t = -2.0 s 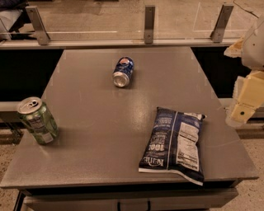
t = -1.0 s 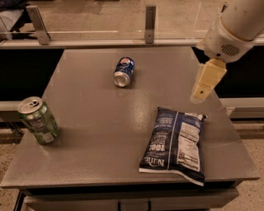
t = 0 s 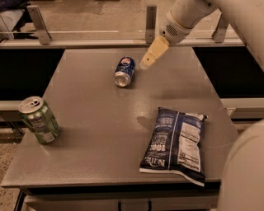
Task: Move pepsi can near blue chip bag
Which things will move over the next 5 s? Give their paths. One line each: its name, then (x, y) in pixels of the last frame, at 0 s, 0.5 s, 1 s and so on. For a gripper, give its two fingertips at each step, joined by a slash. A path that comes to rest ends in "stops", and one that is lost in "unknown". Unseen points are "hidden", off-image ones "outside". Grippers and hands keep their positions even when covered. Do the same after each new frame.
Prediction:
blue pepsi can: (124, 72) (124, 72) (124, 72) (124, 72) (124, 72) (124, 72) (124, 72) (124, 72) (124, 72) (128, 67) (131, 66)
robot gripper with yellow fingers: (143, 67)/(162, 34) (137, 64)/(160, 36) (130, 61)/(159, 37) (116, 66)/(153, 46) (102, 68)/(146, 46) (101, 67)/(147, 48) (99, 69)/(147, 51) (103, 71)/(147, 58) (111, 73)/(137, 70) (117, 70)/(139, 66) (120, 70)/(141, 64)

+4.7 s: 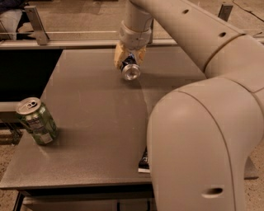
blue pepsi can: (130, 66) (131, 67) (133, 67) (134, 69) (133, 78) (131, 86) (132, 92) (132, 97) (131, 99) (130, 101) (129, 103)
robot gripper with yellow fingers: (118, 69)/(140, 65) (121, 70)/(142, 64) (123, 71)/(144, 63) (126, 75)/(146, 64) (125, 84)/(143, 71) (124, 94)/(140, 79) (125, 101)/(138, 86) (126, 106)/(137, 90) (125, 109)/(136, 93) (124, 111)/(135, 95) (123, 114)/(134, 97)

